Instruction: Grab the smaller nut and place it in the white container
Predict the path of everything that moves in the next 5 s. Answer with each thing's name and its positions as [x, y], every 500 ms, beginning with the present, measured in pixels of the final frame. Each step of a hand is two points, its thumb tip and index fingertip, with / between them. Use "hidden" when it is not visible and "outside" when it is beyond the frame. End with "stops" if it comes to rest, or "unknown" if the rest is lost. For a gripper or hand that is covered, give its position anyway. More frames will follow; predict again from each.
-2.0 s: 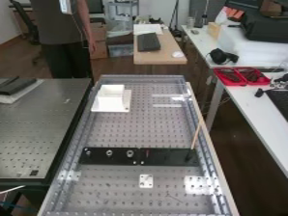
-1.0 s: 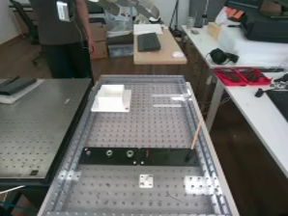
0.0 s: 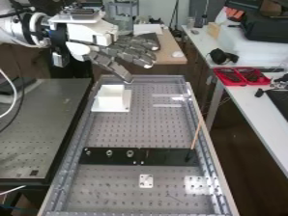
five-fingered robot hand: [130, 82]/[149, 66] [110, 110]/[130, 95] [92, 141]/[112, 129] [87, 166]/[106, 153] [86, 173]/[104, 160] [90, 176]/[107, 163] [94, 179]/[110, 166] [93, 180]/[110, 167] stops
human hand, in black glove on the left: outside [49, 15]/[54, 10] [44, 24]/[51, 20] [43, 36]/[47, 32] [43, 41]/[48, 38] [44, 44]/[49, 41] [45, 48]/[50, 44] stops
human hand, bare on the right: outside outside [77, 53]/[81, 55] [73, 53]/[77, 56] [68, 51]/[75, 55] stops

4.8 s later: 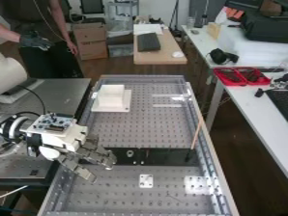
five-fingered robot hand: [94, 181]/[110, 168] [94, 182]/[111, 168] [94, 182]/[111, 169] [94, 183]/[111, 170] [95, 182]/[112, 169] [98, 179]/[113, 166] [106, 163]/[121, 149] [127, 120]/[136, 108] [136, 90]/[141, 81] [140, 93]/[144, 83] [148, 91]/[162, 76]
human hand, in black glove on the left: [45, 49]/[52, 45] [46, 50]/[52, 46] [46, 50]/[52, 46] [46, 50]/[52, 46] [47, 50]/[52, 46] [47, 48]/[52, 44] [50, 40]/[56, 35] [62, 31]/[71, 25] [68, 26]/[77, 21] [70, 26]/[79, 22] outside
human hand, bare on the right: [68, 51]/[76, 55] [69, 51]/[76, 55] [69, 51]/[76, 55] [70, 52]/[76, 55] [70, 52]/[76, 55] [70, 52]/[76, 55] [71, 52]/[77, 55] [73, 53]/[78, 56] [75, 52]/[79, 55] [81, 52]/[85, 54] [121, 46]/[129, 45]

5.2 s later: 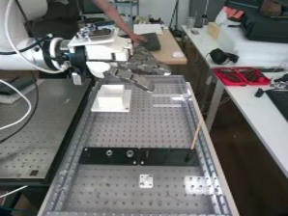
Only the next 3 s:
five-fingered robot hand: [152, 90]/[169, 74] [153, 89]/[175, 71] [156, 85]/[177, 67] [155, 83]/[176, 64] [151, 80]/[172, 62] [150, 78]/[170, 60] [149, 76]/[170, 58]

